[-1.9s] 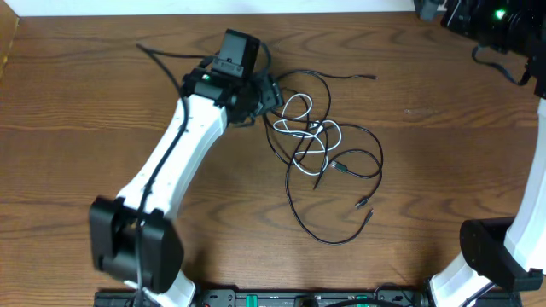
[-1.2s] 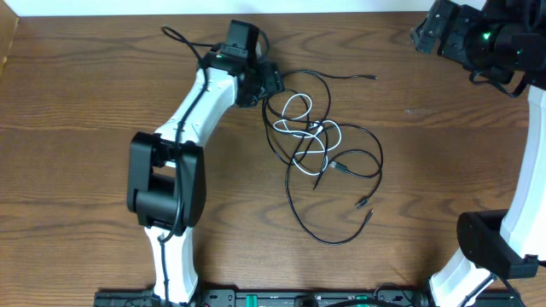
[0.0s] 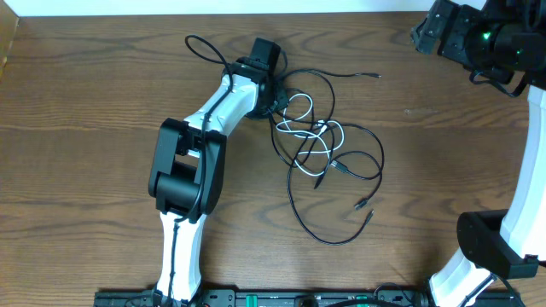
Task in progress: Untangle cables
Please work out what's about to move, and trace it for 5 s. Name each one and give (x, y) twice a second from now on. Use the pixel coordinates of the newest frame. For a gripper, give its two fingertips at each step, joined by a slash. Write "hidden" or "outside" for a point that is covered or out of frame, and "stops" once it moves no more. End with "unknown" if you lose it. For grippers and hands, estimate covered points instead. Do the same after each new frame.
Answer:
long black cable: (323, 166) (323, 166) (323, 166) (323, 166) (323, 166) (323, 166) (323, 164) (322, 148) (308, 126) (291, 112) (286, 116)
short black cable: (326, 126) (326, 126) (326, 126) (326, 126) (326, 126) (326, 126) (325, 125) (322, 122) (322, 121) (320, 122) (311, 126)
white cable: (311, 135) (311, 135) (311, 135) (311, 135) (311, 135) (311, 135) (310, 135) (311, 129) (310, 114) (302, 101) (278, 109)
robot's left gripper: (269, 109)/(281, 104) (265, 105)/(279, 100) (274, 107)/(289, 102) (271, 108)/(285, 103) (273, 107)/(287, 101) (274, 109)/(286, 104) (280, 104)/(281, 103) (302, 31)/(304, 31) outside outside outside

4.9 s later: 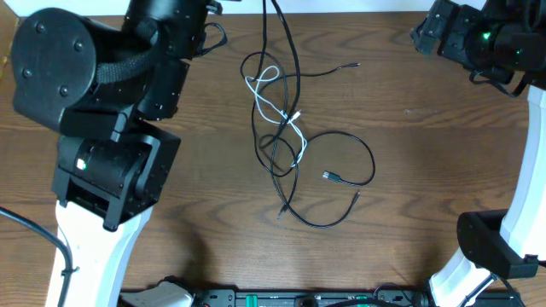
long black cable: (286, 118) (288, 111) (288, 117) (284, 114) (279, 111) (281, 111) (293, 94) (269, 85) (218, 101) (206, 108) (208, 111)
short black cable: (311, 126) (311, 126) (311, 126) (311, 126) (311, 126) (311, 126) (322, 127) (321, 119) (289, 113) (278, 110) (278, 110)
white cable: (276, 109) (288, 109) (287, 110) (283, 113) (280, 110) (285, 107) (370, 101) (384, 90) (270, 111) (234, 112) (235, 113)
robot's right gripper: (417, 32)/(468, 54) (389, 31)/(436, 52) (281, 82)/(322, 88) (275, 105)/(299, 92) (257, 105)/(270, 95) (265, 97)/(265, 97) (395, 57)/(395, 57) (484, 53)/(484, 53) (453, 61)/(453, 61) (304, 80)/(335, 73) (248, 114)/(280, 103)

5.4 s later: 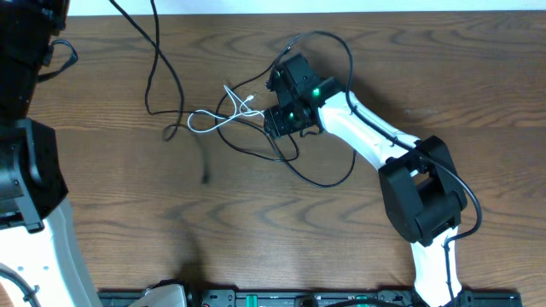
long black cable: (205, 111) (209, 111) (209, 111) (212, 110) (212, 109) (215, 109) (224, 103) (241, 87) (286, 125) (301, 152) (294, 152)
short black cable: (278, 110) (278, 110) (280, 110) (285, 109) (287, 109) (291, 110) (319, 115) (378, 125) (407, 132) (413, 134) (414, 134)
white cable: (235, 113) (235, 113) (246, 108) (256, 108) (260, 107) (267, 108) (308, 108) (396, 106) (456, 99) (468, 96) (466, 96)
robot's left gripper: outside outside outside outside outside outside outside outside outside outside (124, 43)/(153, 27)
robot's right gripper: (266, 129)/(284, 123) (264, 132)/(270, 130) (300, 126)/(300, 126) (438, 79)/(438, 79) (304, 132)/(333, 119) (297, 130)/(298, 130) (362, 112)/(362, 112) (467, 111)/(467, 111) (497, 122)/(497, 122) (446, 99)/(476, 122) (411, 99)/(447, 116)

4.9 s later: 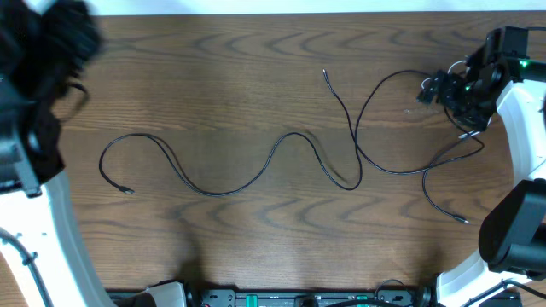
robot's left gripper: (76, 16)/(92, 4) (227, 116)/(262, 111) (290, 149)/(322, 166) (291, 155)/(316, 178) (224, 133)/(251, 123) (233, 163)/(250, 135) (259, 158)/(268, 127) (271, 158)/(276, 131) (280, 163)/(282, 137) (277, 160)/(279, 139) (275, 155)/(276, 142)
robot's right gripper: (421, 97)/(457, 117) (390, 103)/(422, 114) (384, 102)/(414, 115) (384, 103)/(413, 116) (385, 103)/(415, 115) (373, 103)/(404, 112) (367, 109)/(399, 117) (370, 113)/(403, 121) stops

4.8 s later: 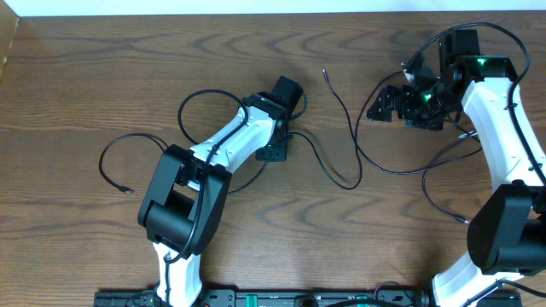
long black cable: (294, 151) (291, 152) (297, 119) (317, 98) (337, 77) (286, 81) (237, 98) (243, 107) (239, 107) stops
white cable: (468, 101) (468, 101) (467, 101) (459, 103) (450, 106) (397, 107) (379, 119) (372, 124) (372, 124) (369, 122) (374, 119)
robot's left gripper: (275, 157)/(276, 140) (276, 147)/(276, 146) (291, 70)/(292, 70) outside outside outside outside outside outside stops
robot's right gripper: (369, 114)/(403, 122) (369, 114)/(403, 122) (369, 115)/(403, 122) (369, 114)/(403, 121) (382, 114)/(421, 122) (388, 115)/(425, 126) (423, 126)/(456, 147) (397, 93)/(425, 108) (337, 101)/(370, 115) (333, 113)/(349, 125) (350, 122)/(350, 122)

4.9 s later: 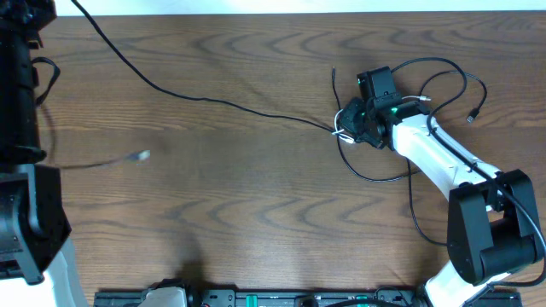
long black cable: (234, 107) (244, 94) (209, 126) stops
short black cable: (406, 130) (406, 130) (393, 132) stops
white cable: (368, 119) (401, 119) (352, 133) stops
robot's right gripper: (348, 122)/(348, 122) (440, 116)/(440, 116) (495, 120)/(495, 120) (351, 108)/(379, 118) (296, 130)/(322, 139) (308, 139)/(316, 142) (298, 148)/(319, 152) (296, 159)/(312, 159) (303, 156)/(318, 155) (308, 158)/(317, 157) (302, 162)/(314, 160)

